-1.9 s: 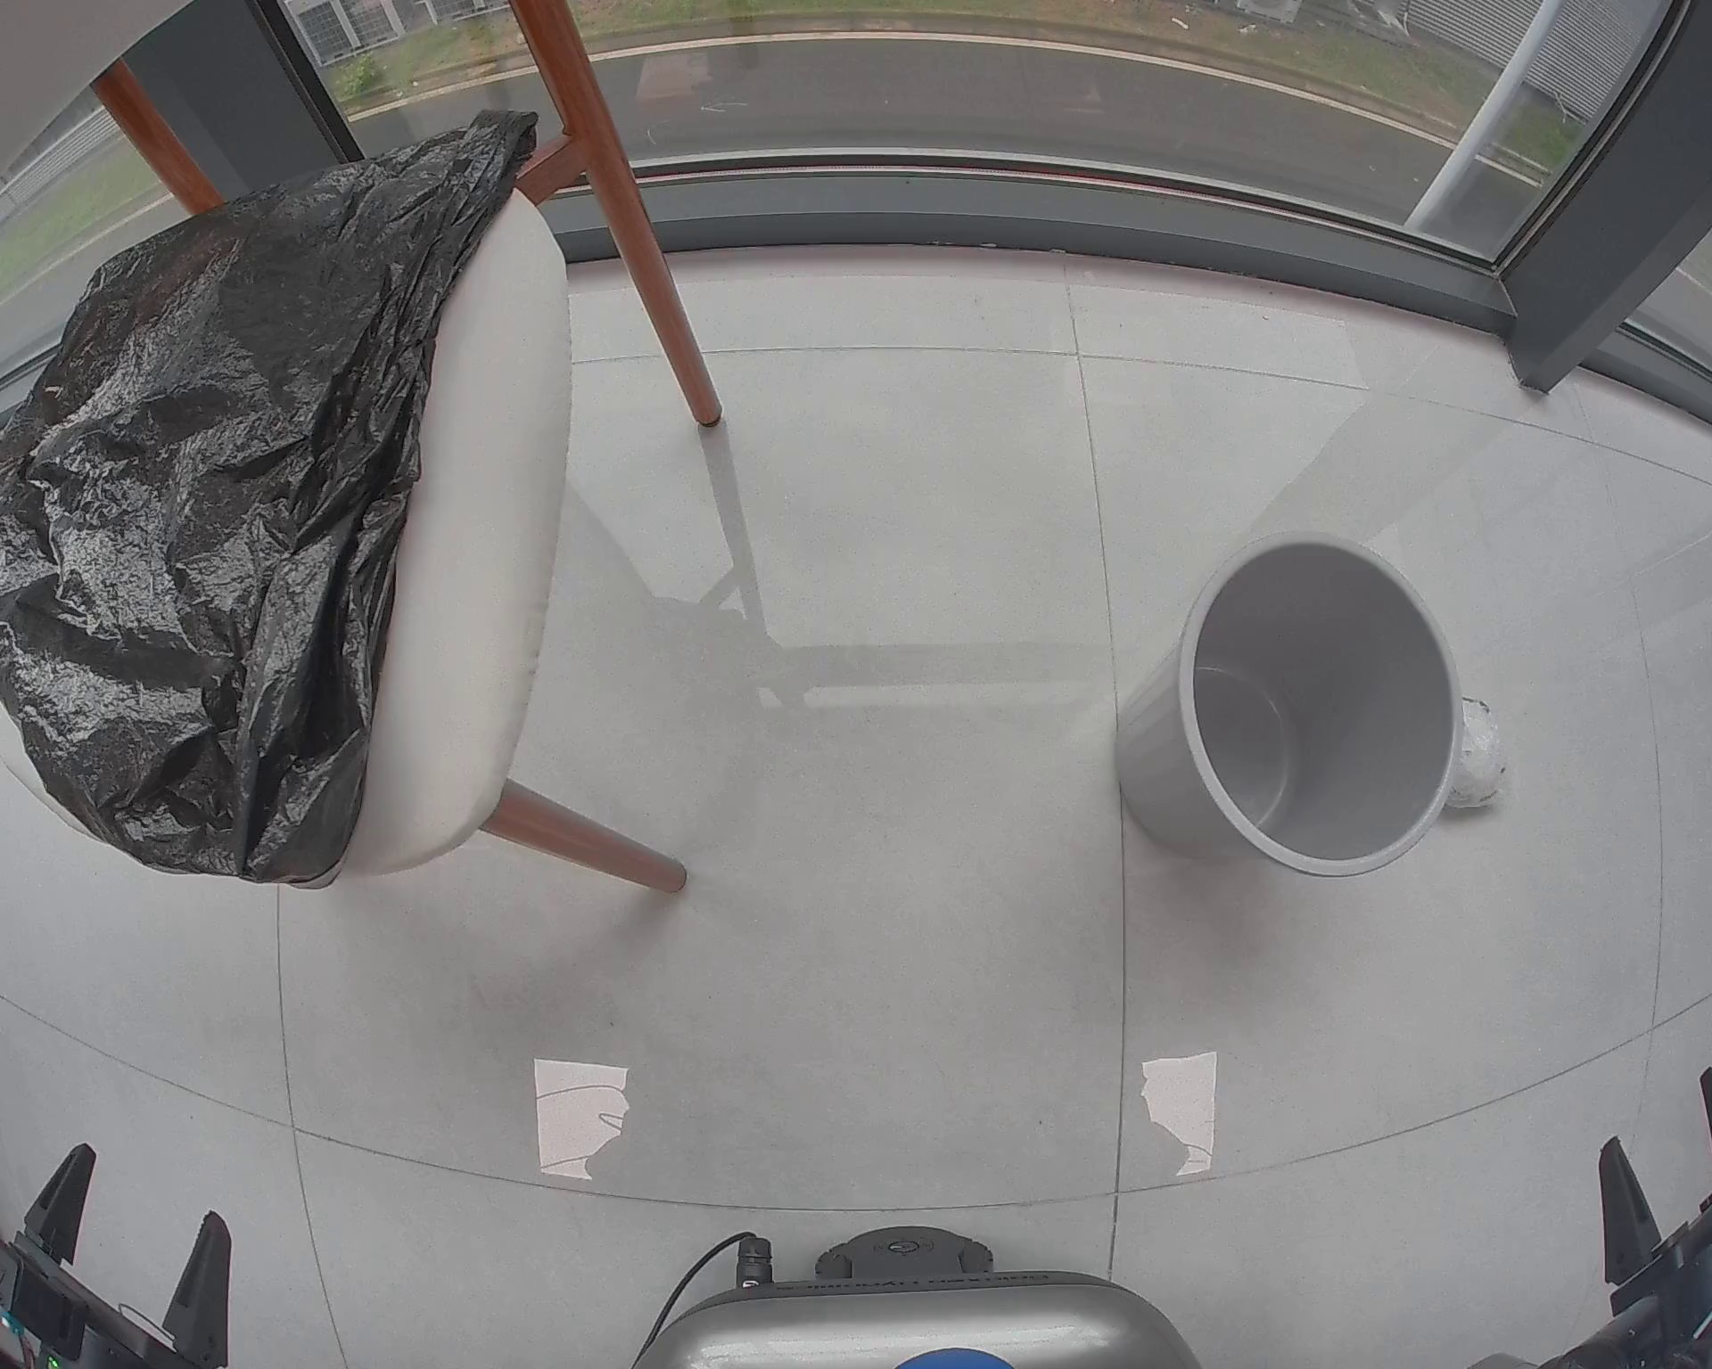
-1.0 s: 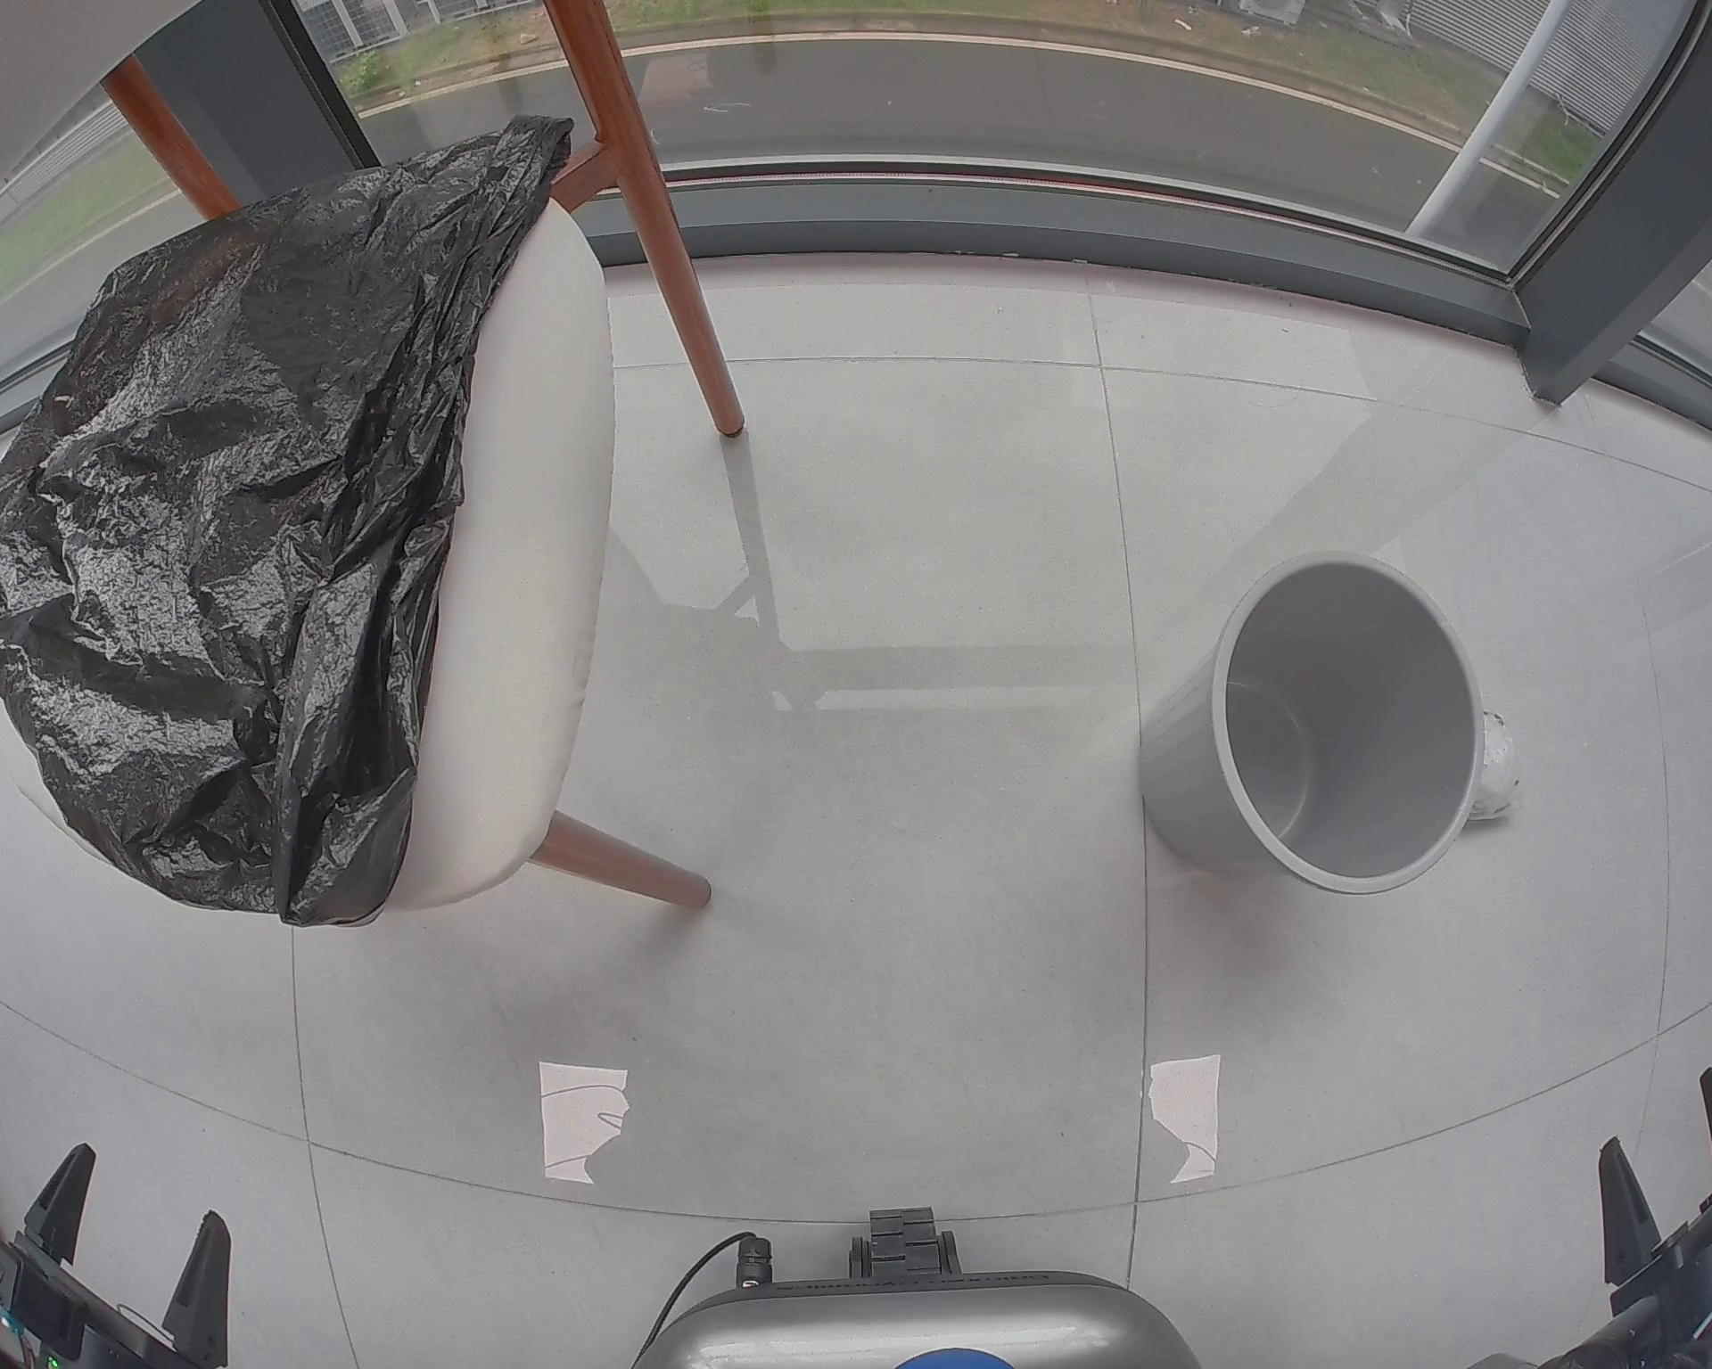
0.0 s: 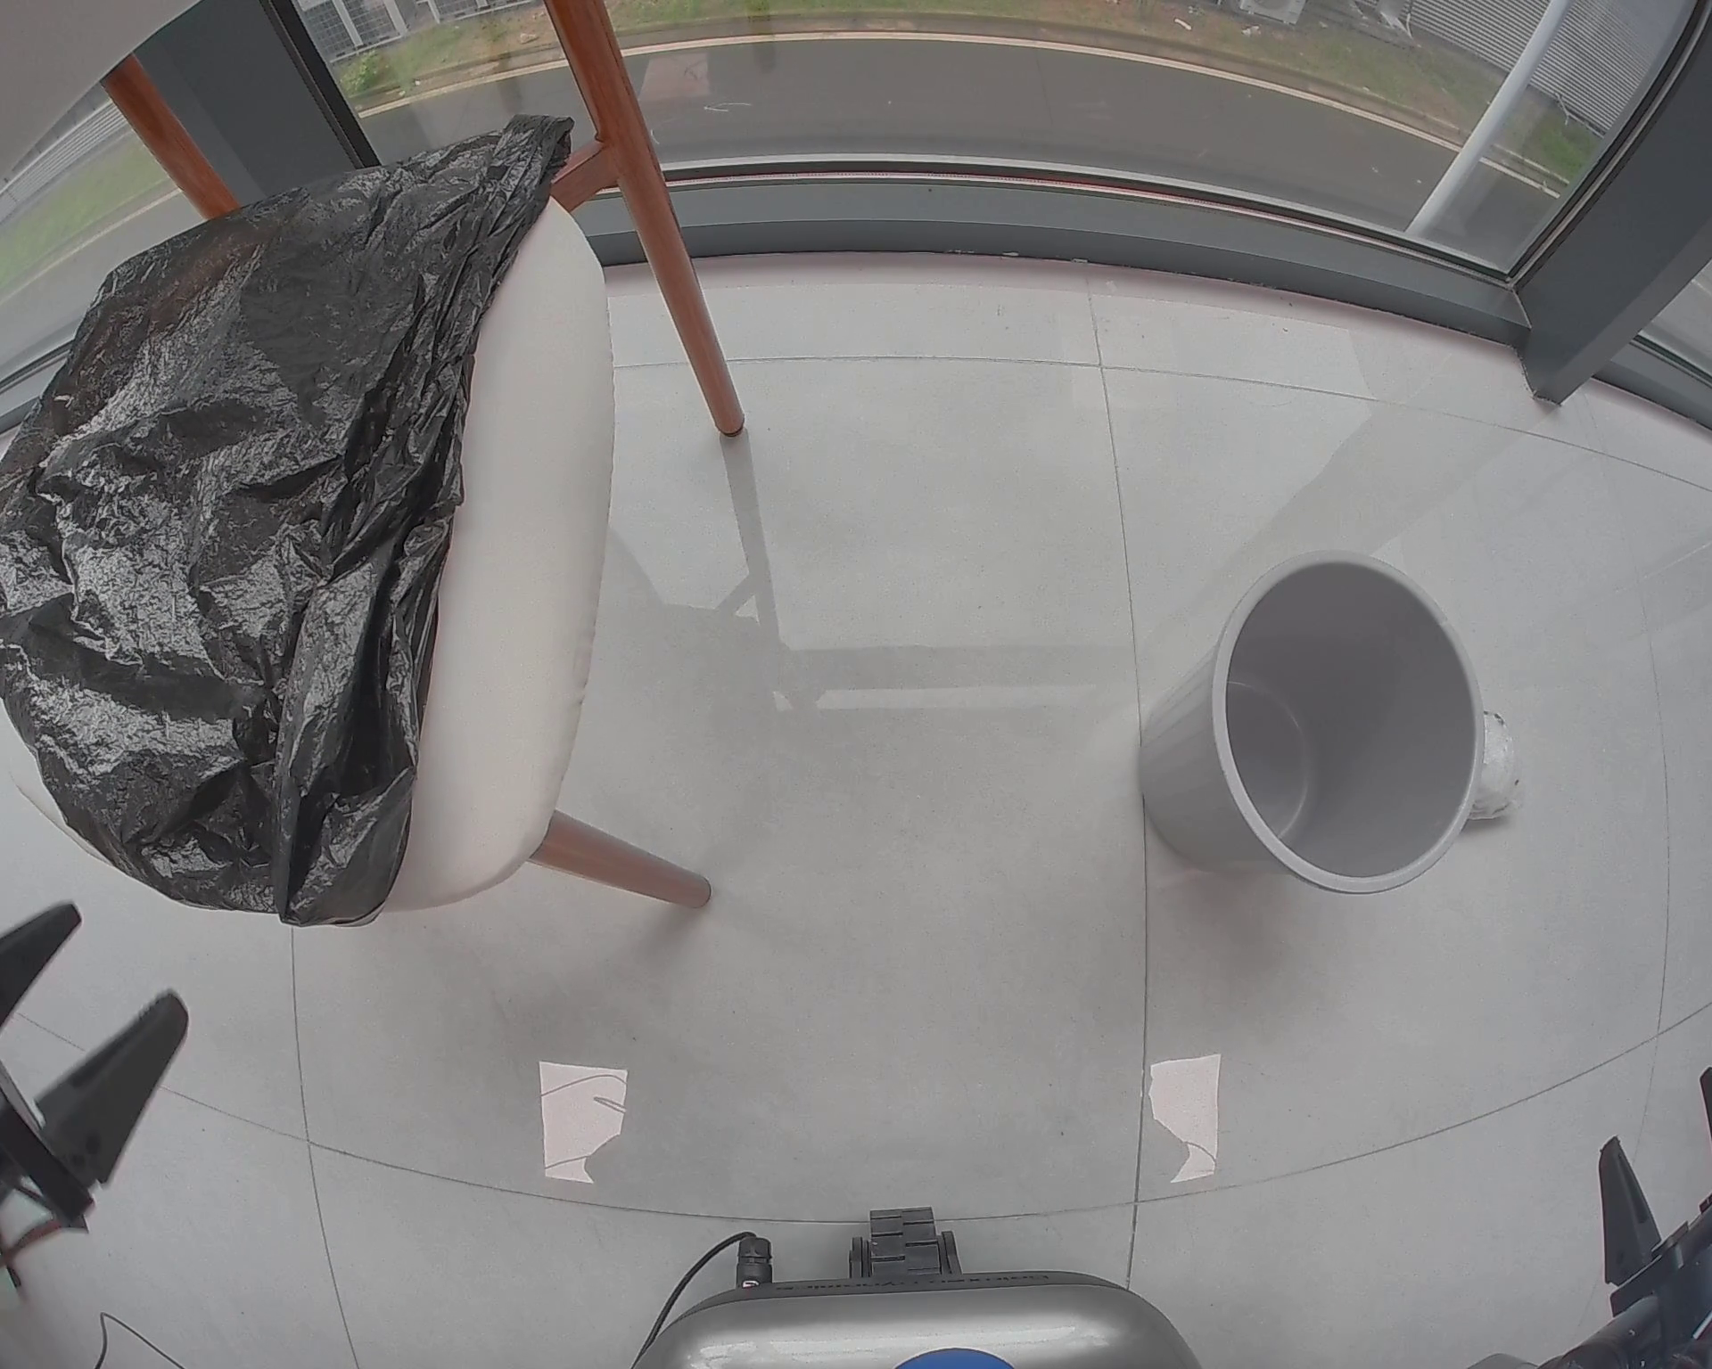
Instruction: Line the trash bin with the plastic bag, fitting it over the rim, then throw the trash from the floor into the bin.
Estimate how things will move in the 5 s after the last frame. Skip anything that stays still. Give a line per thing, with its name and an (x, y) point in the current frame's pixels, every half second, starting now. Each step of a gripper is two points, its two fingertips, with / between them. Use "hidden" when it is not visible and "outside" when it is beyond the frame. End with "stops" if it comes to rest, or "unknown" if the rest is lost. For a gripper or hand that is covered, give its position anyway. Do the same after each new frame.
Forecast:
black plastic bag: (257, 527) (257, 527) (257, 527) (257, 527) (257, 527) (257, 527) (257, 527) (250, 505) (234, 449) (217, 393) (176, 425)
robot's left gripper: (71, 916)/(173, 1004) (161, 496)/(241, 491) (311, 395)/(448, 376) (266, 288)/(407, 321) (272, 369)/(409, 446) (271, 343)/(417, 417) (314, 346)/(475, 431) (367, 433)/(502, 514) (417, 480)/(427, 486) (294, 237)/(304, 238) (202, 232)/(211, 228)

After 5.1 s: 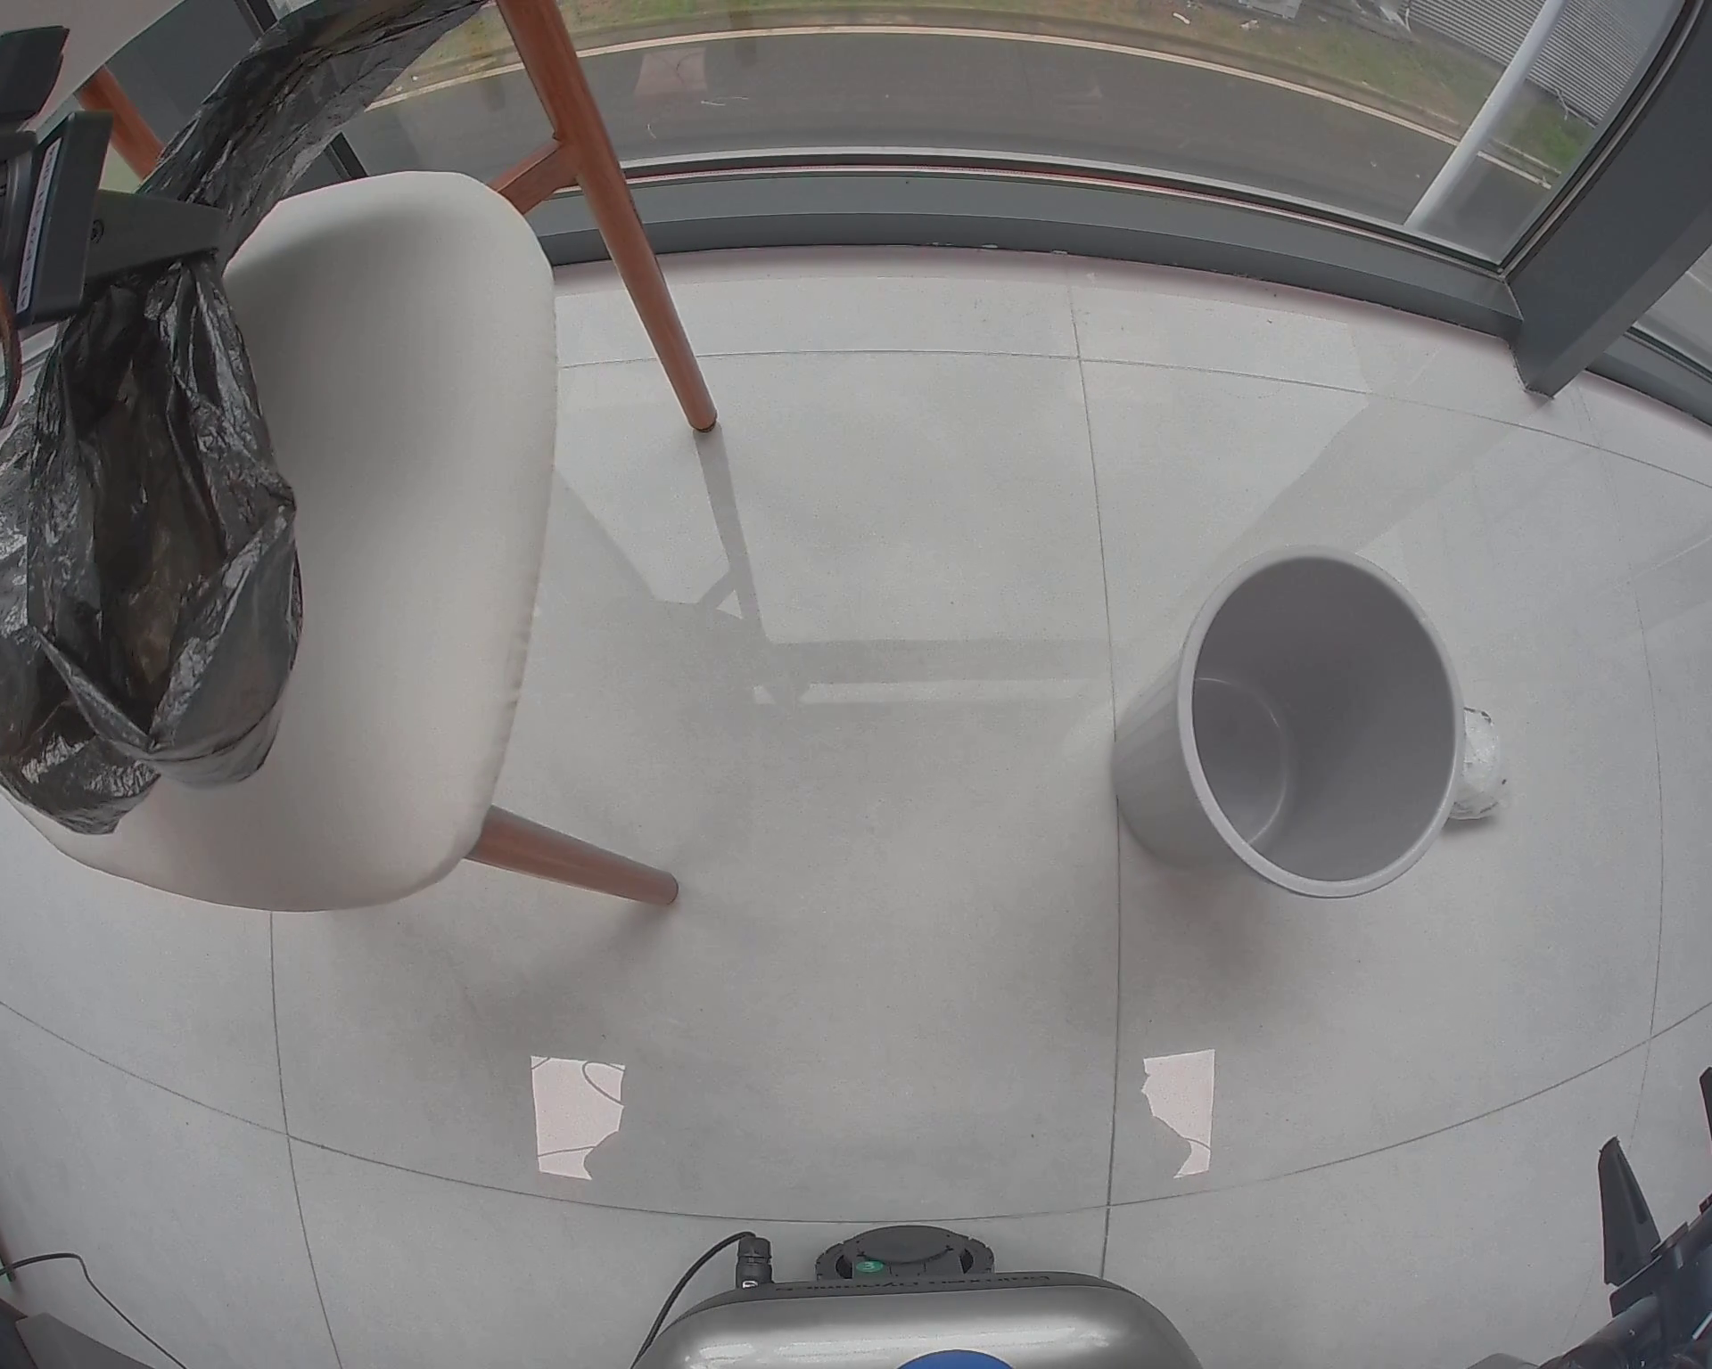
black plastic bag: (166, 436) (206, 489) (251, 524) (274, 532) (293, 519) (345, 540) (447, 619) (548, 688) (580, 682) (612, 677) (636, 677)
gray trash bin: (1295, 725) (1190, 730) (1046, 735) (882, 741) (720, 745) (633, 758) (623, 773) stops
robot's left gripper: (204, 238)/(213, 235) (265, 280)/(274, 278) (297, 368)/(306, 371) (312, 378)/(321, 381) (315, 337)/(324, 341) (325, 364)/(336, 366) (409, 441)/(421, 444) (543, 680)/(557, 683) (520, 837)/(533, 841) (618, 664)/(630, 666) (572, 574)/(581, 574)

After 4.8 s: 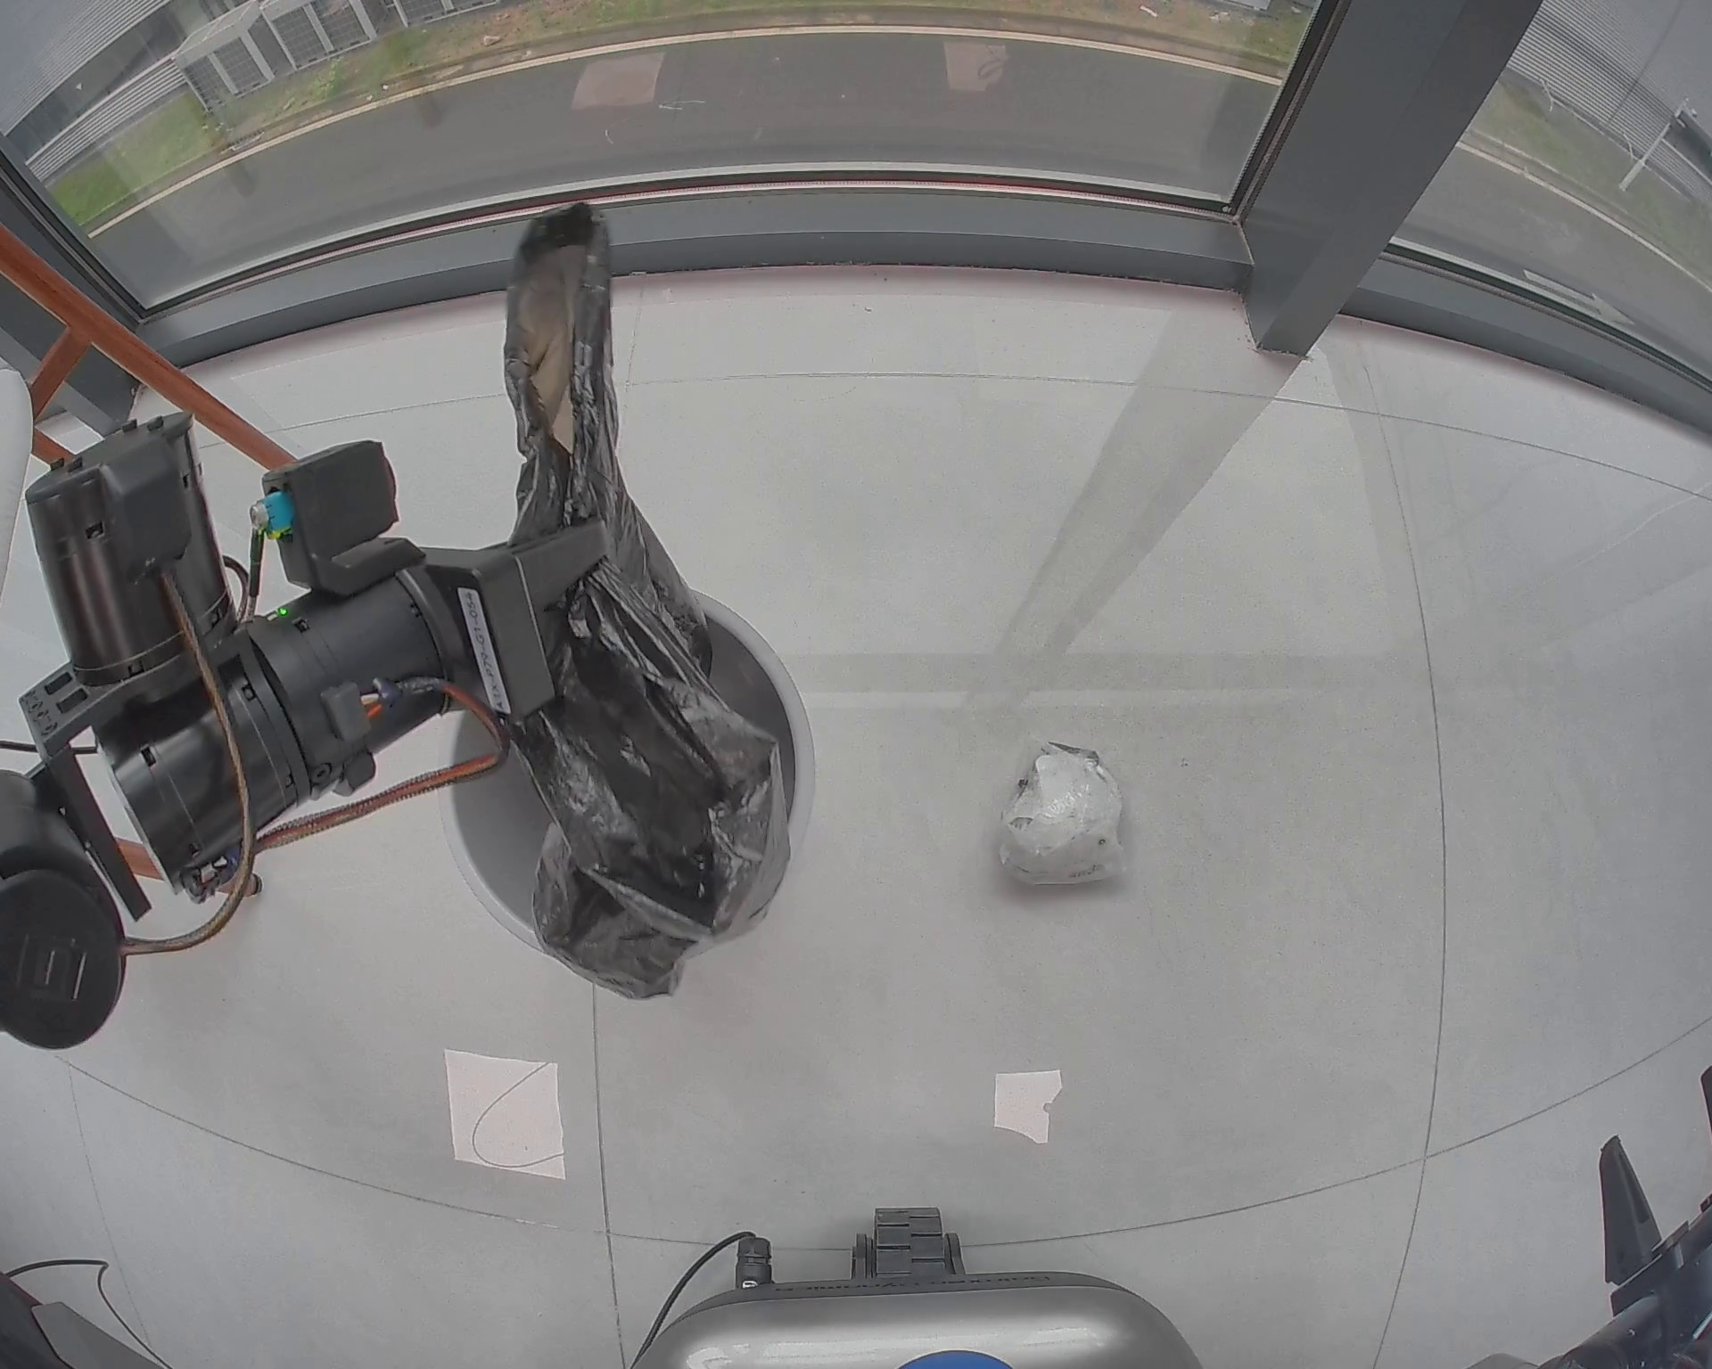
black plastic bag: (631, 674) (643, 682) (654, 689) (777, 703) (892, 750) (939, 765) (971, 802) (958, 829) (955, 807) (950, 818) (944, 824)
gray trash bin: (623, 773) (655, 774) (686, 775) (794, 775) (941, 771) (974, 794) stops
robot's left gripper: (585, 535)/(595, 535) (575, 648)/(584, 649) (578, 671)/(587, 673) (775, 682)/(786, 686) (852, 722)/(863, 725) (941, 736)/(953, 739) (995, 839)/(1007, 846) (956, 895)/(966, 904) (952, 832)/(962, 840) (954, 853)/(963, 861) (957, 845)/(967, 853)
robot's right gripper: (1613, 1146)/(1705, 1082) (1613, 1146)/(1704, 1083) (1613, 1146)/(1704, 1082) (1613, 1146)/(1704, 1083) (1614, 1145)/(1705, 1082) outside (1609, 605)/(1623, 644) (1154, 671)/(1279, 677) (1110, 713)/(1256, 701) (1022, 694)/(1174, 677) (997, 649)/(1143, 637)

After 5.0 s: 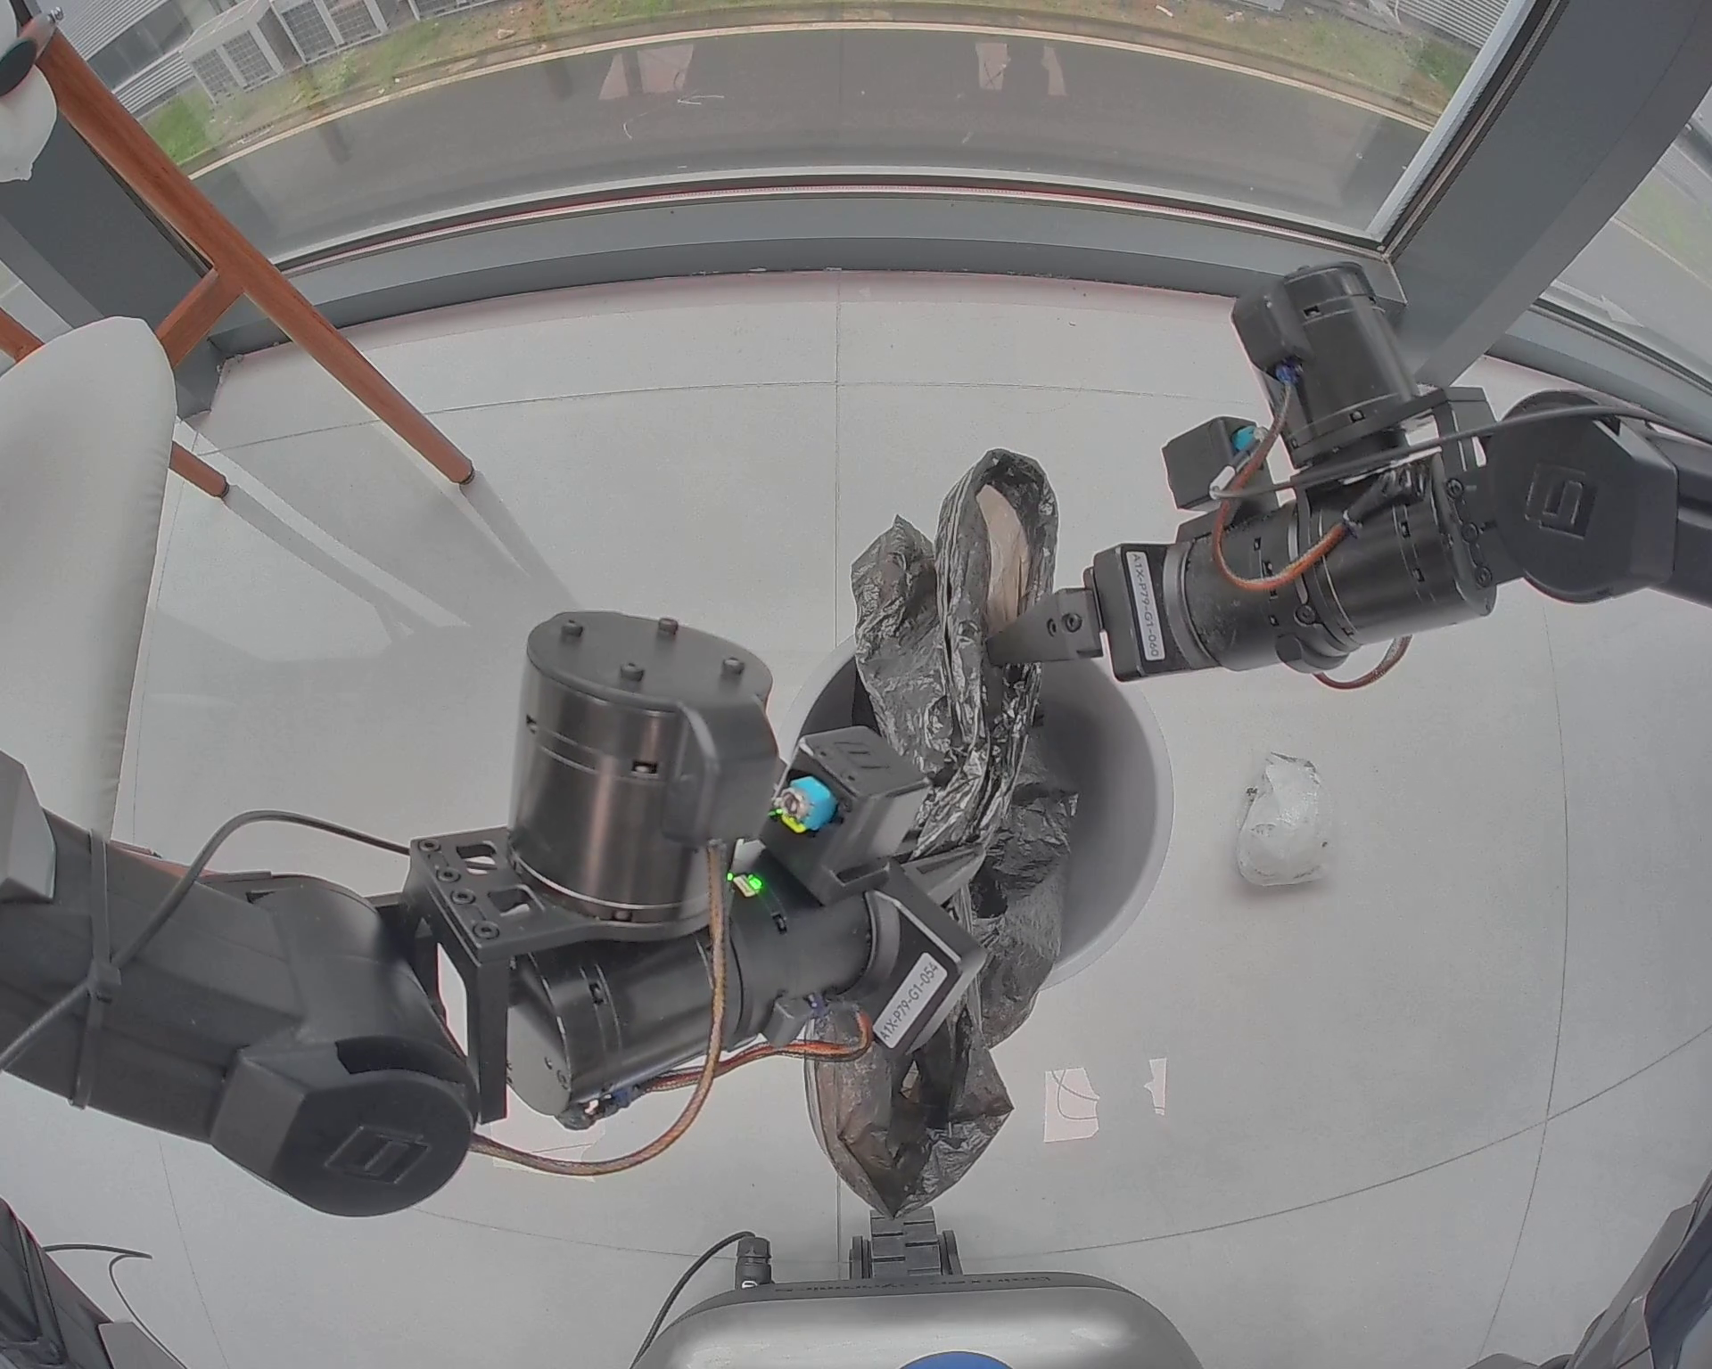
robot's left gripper: (957, 845)/(967, 853) (953, 804)/(963, 812) (960, 788)/(971, 796) (951, 812)/(961, 819) (938, 815)/(948, 823) (948, 783)/(958, 790) (952, 772)/(963, 780) (955, 751)/(965, 758) (951, 732)/(962, 739) (955, 762)/(997, 789) (874, 696)/(1061, 814)
robot's right gripper: (997, 649)/(1143, 637) (941, 670)/(1098, 648) (932, 695)/(1092, 668) (960, 563)/(1115, 568) (989, 585)/(1142, 588) (955, 613)/(1113, 608) (969, 624)/(1123, 617) (954, 656)/(1109, 643) (996, 668)/(1004, 667) (975, 674)/(984, 672) (1006, 693)/(1014, 692)

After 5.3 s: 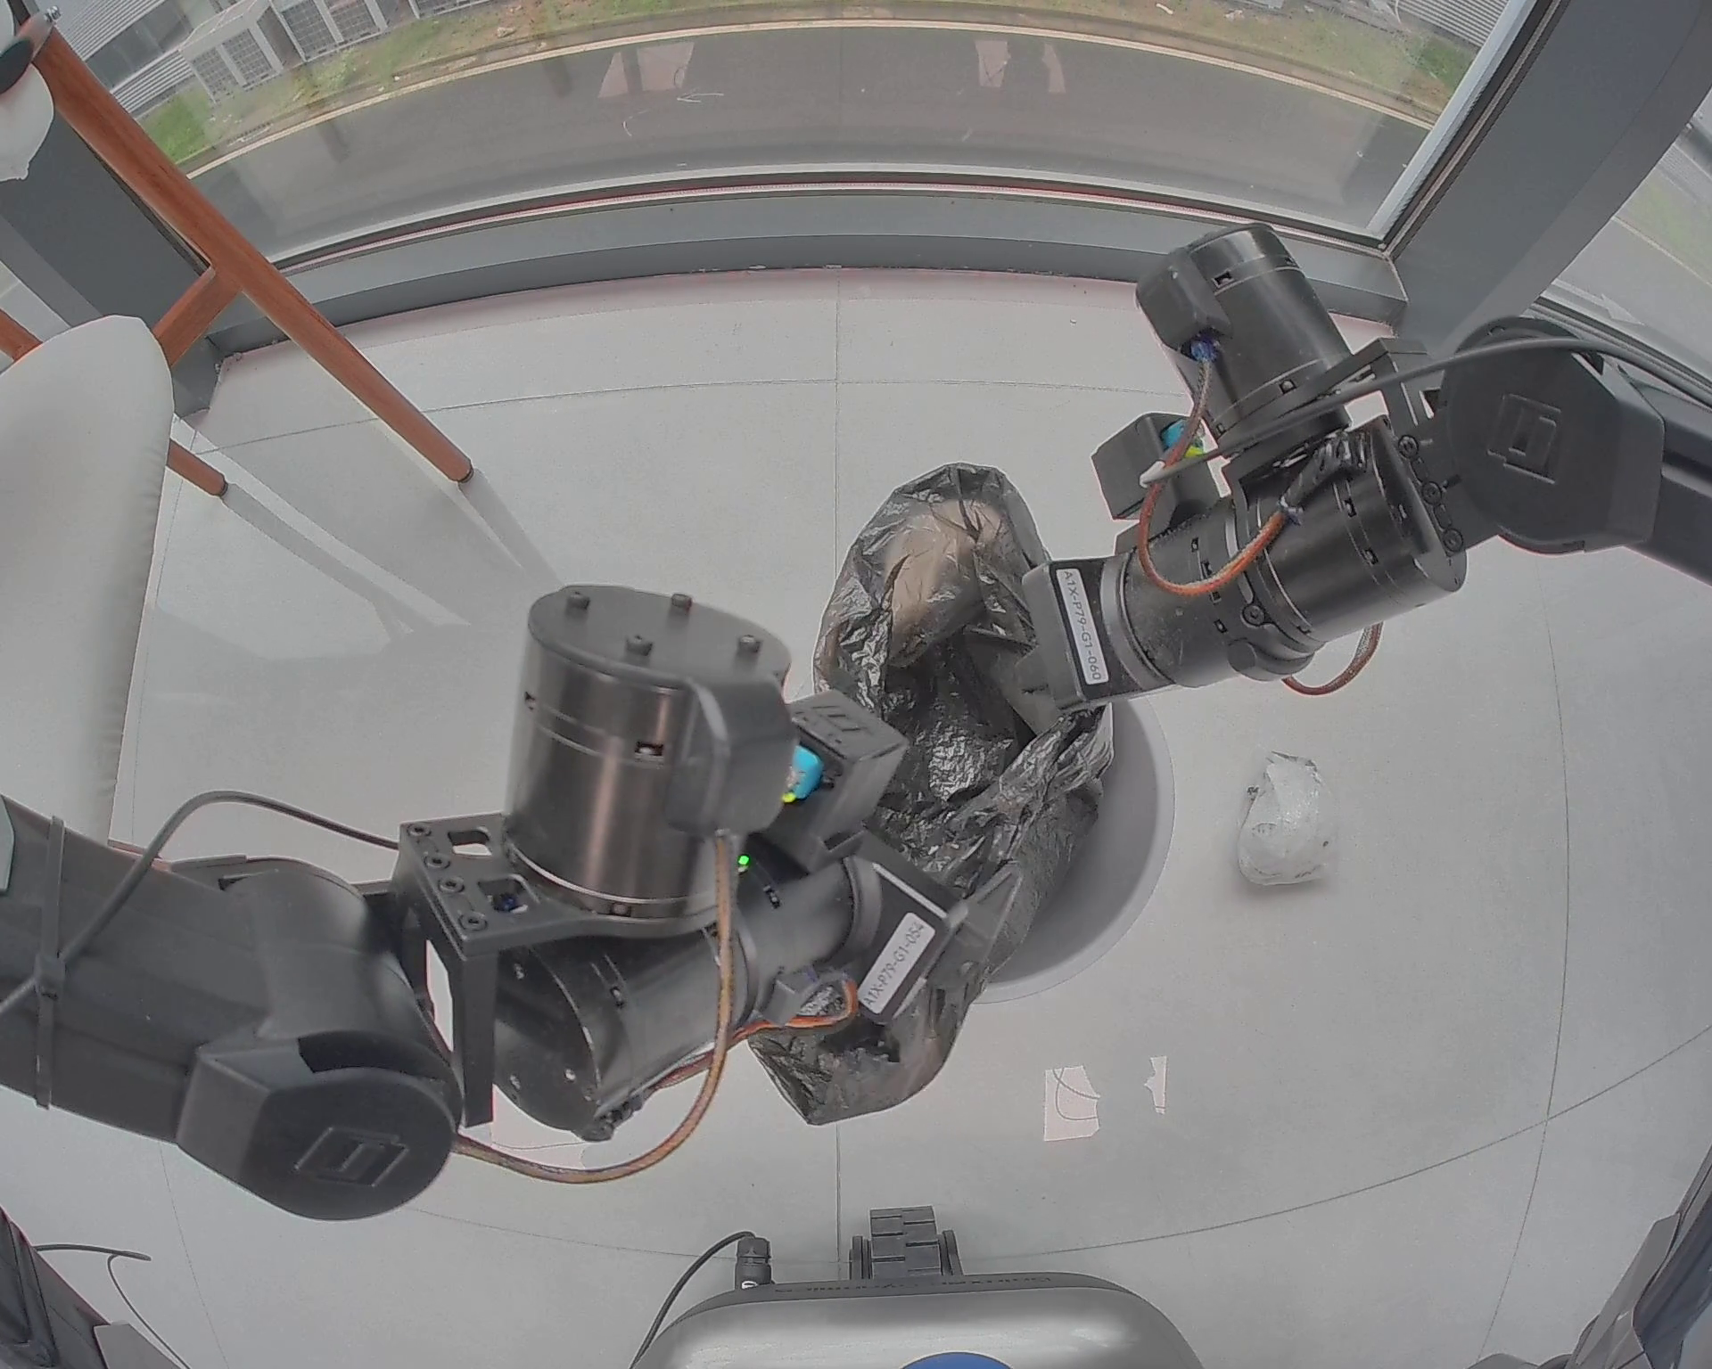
black plastic bag: (934, 791) (909, 786) (896, 797) (908, 786) (921, 776) (942, 765) (945, 758) (950, 751) (949, 734) (958, 718) (970, 744)
robot's left gripper: (817, 750)/(997, 873) (649, 715)/(827, 827) (598, 770)/(772, 878) (600, 741)/(751, 814) (628, 671)/(770, 726) (637, 646)/(787, 691) (701, 735)/(849, 796) (745, 739)/(826, 769) (761, 708)/(770, 711) (734, 676)/(743, 679) (759, 678)/(767, 681)
robot's right gripper: (1027, 678)/(1035, 677) (996, 662)/(1004, 660) (1002, 758)/(1009, 756) (1040, 754)/(1047, 752) (1110, 716)/(1116, 715) (1136, 698)/(1142, 697) (1137, 690)/(1144, 689) (1133, 682)/(1139, 681) (1164, 681)/(1171, 679) (1206, 705)/(1212, 704) (1198, 684)/(1204, 683)

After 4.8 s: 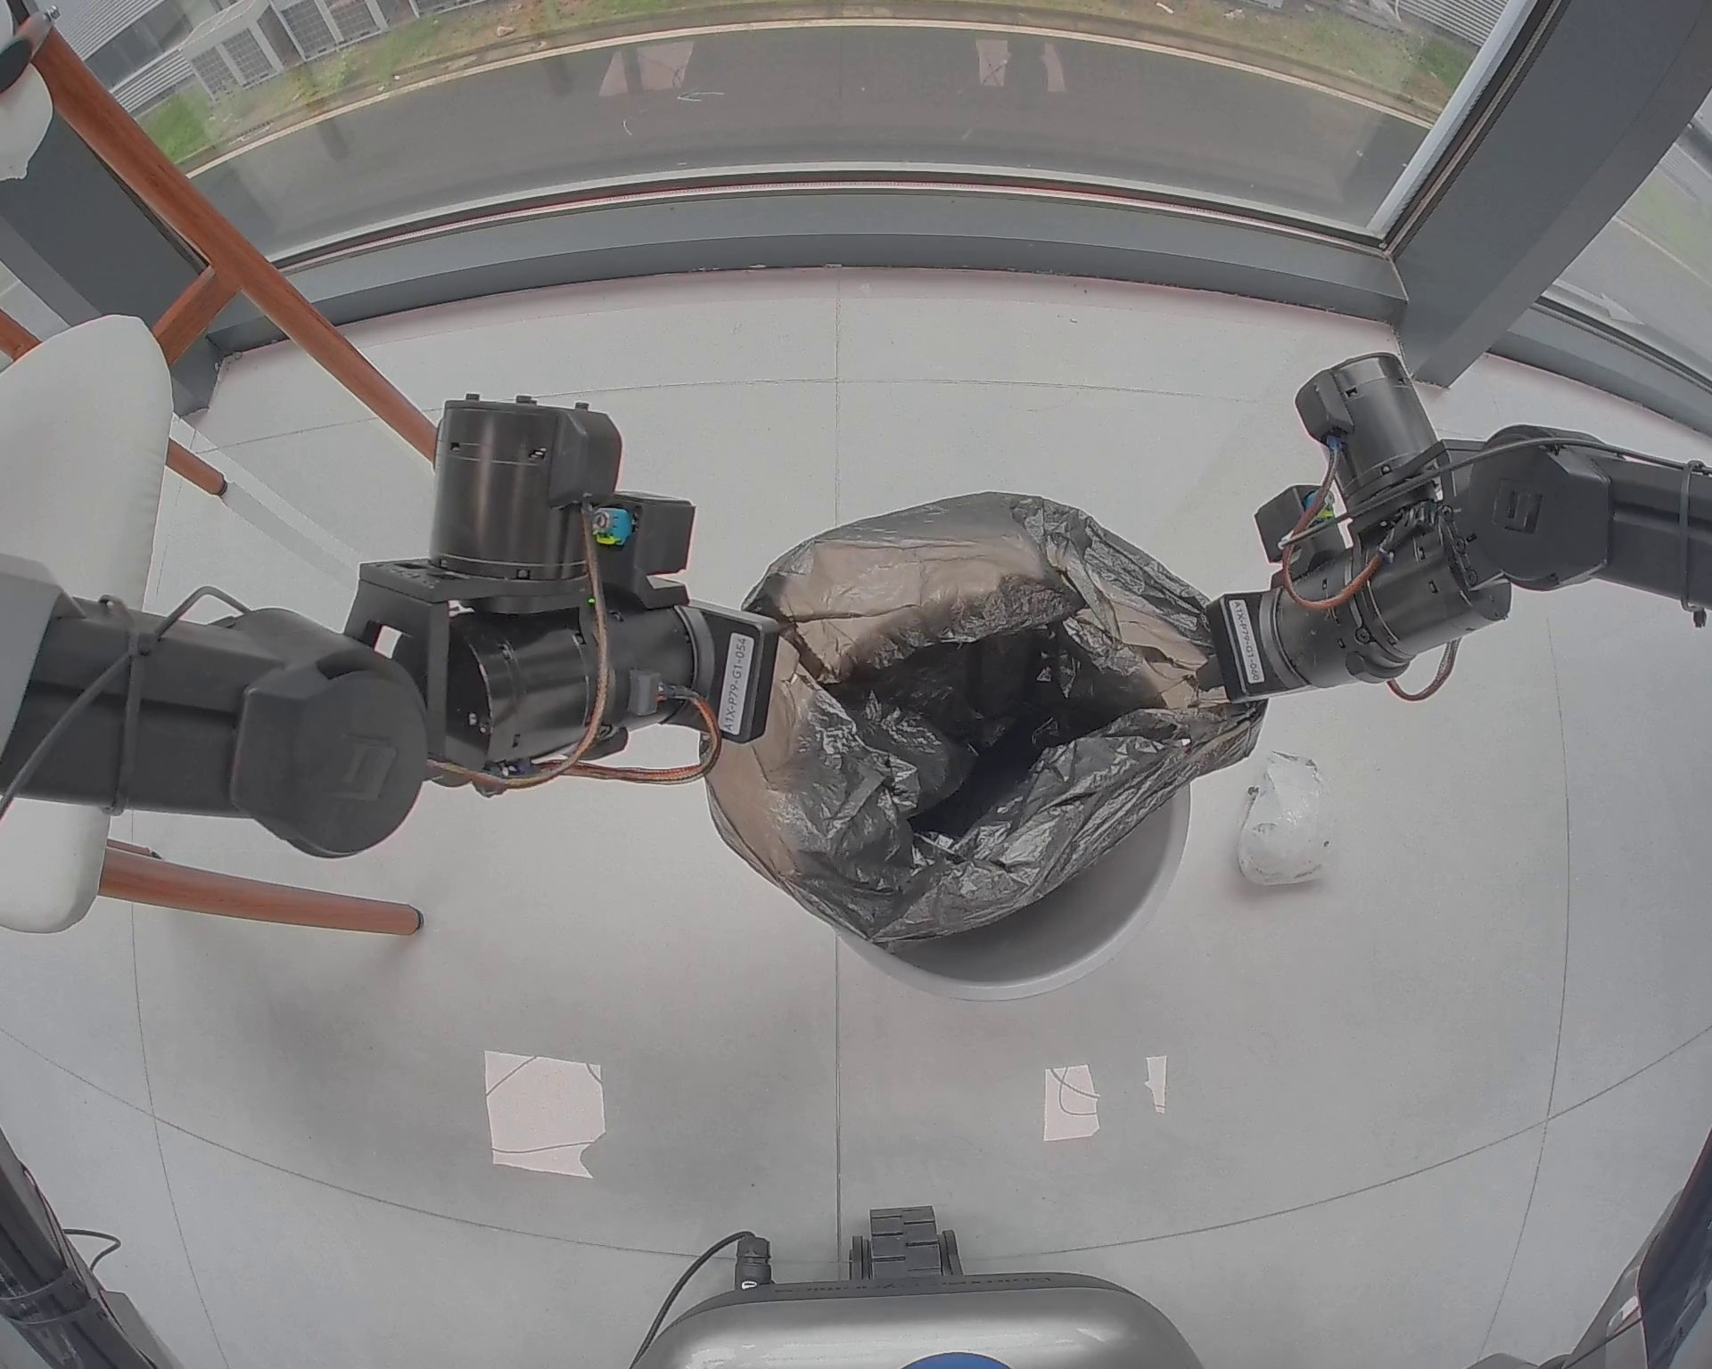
black plastic bag: (968, 711) (974, 794) (971, 813) (975, 843) (972, 838) (979, 833) stops
robot's left gripper: (747, 632)/(756, 635) (764, 772)/(772, 775) (759, 791)/(768, 794) (747, 811)/(756, 814) (765, 768)/(774, 772) (704, 774)/(777, 804) (637, 714)/(800, 775) (557, 678)/(728, 725) (543, 674)/(715, 719) (538, 678)/(710, 723) (527, 688)/(699, 734)
robot's right gripper: (1206, 680)/(1212, 679) (1188, 731)/(1194, 730) (1188, 757)/(1194, 755) (1160, 821)/(1271, 788) (1193, 785)/(1305, 753) (1190, 816)/(1304, 776) (1167, 960)/(1291, 898) (1124, 903)/(1257, 849) (1073, 972)/(1228, 920) (1000, 919)/(1171, 929) (954, 814)/(1105, 945)

